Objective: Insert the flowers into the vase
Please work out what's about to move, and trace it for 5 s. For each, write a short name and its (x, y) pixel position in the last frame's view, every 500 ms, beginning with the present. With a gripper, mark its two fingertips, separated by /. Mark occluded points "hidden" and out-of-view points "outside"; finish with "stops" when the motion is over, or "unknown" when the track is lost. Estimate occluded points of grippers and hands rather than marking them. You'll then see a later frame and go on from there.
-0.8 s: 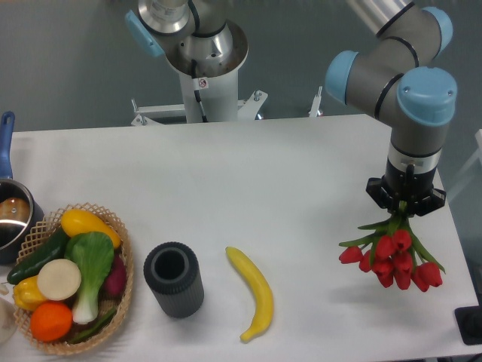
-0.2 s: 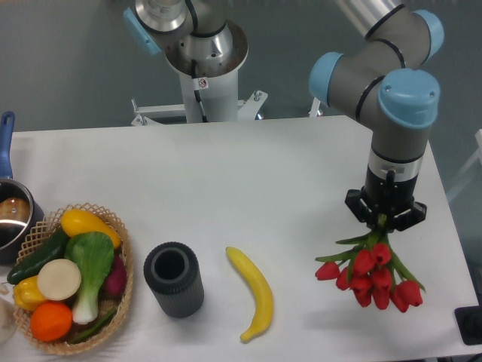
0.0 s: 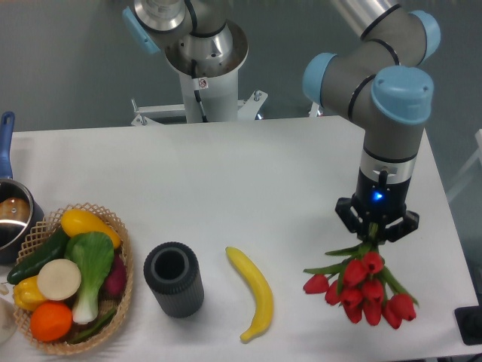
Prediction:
bouquet of red tulips: (361, 280) (314, 303) (249, 279) (187, 260) (149, 256) (133, 263) (128, 267) (134, 264) (145, 255) stops
gripper: (369, 249)/(369, 249) (323, 272)/(323, 272) (270, 261)/(268, 259) (202, 244)/(199, 242) (174, 251)/(172, 248) (156, 254)/(154, 252) (155, 258)/(153, 256) (156, 259)/(153, 255) (171, 274)/(153, 250) (203, 271)/(168, 232) (267, 245)/(225, 213)

